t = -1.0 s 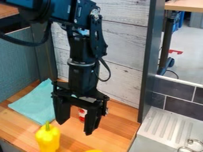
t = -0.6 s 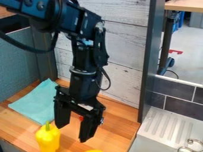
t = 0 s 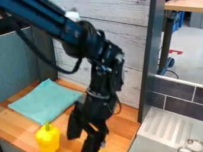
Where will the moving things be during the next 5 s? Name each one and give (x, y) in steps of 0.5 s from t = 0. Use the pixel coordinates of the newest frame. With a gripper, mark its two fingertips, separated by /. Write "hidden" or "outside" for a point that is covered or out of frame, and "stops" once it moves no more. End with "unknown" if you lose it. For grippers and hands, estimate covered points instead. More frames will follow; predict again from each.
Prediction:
yellow toy banana: (94, 151) (94, 151) (94, 151) hidden hidden hidden hidden (100, 126) (105, 123) (108, 122) (108, 122)
black robot gripper: (73, 138)/(88, 151) (81, 147)/(100, 151) (80, 151)/(100, 151) (77, 151)/(94, 151) (74, 151)/(89, 151) (77, 147)/(91, 148) (84, 138)/(98, 142) (90, 131)/(105, 136) (96, 128)/(110, 132) (97, 128)/(116, 131) (84, 131)/(108, 134)

